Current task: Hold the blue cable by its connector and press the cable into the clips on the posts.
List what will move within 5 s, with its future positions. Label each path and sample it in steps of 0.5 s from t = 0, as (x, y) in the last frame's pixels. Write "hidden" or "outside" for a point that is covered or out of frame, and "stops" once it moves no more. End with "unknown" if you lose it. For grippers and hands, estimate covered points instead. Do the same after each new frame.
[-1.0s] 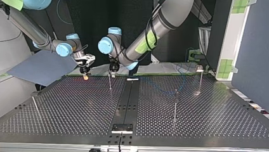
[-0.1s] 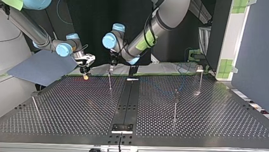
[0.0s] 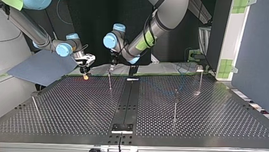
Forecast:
robot's left gripper: (113, 68) (112, 69) (112, 69) (113, 69) (114, 70) (114, 68) (112, 63) (113, 60) (116, 62) (120, 64) (123, 61)

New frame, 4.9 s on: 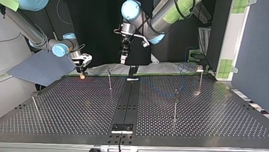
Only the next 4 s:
robot's left gripper: (123, 61) (122, 53) (129, 47) (138, 39) (144, 33) stops
robot's right gripper: (84, 75) (84, 74) (79, 77) (74, 79) stops

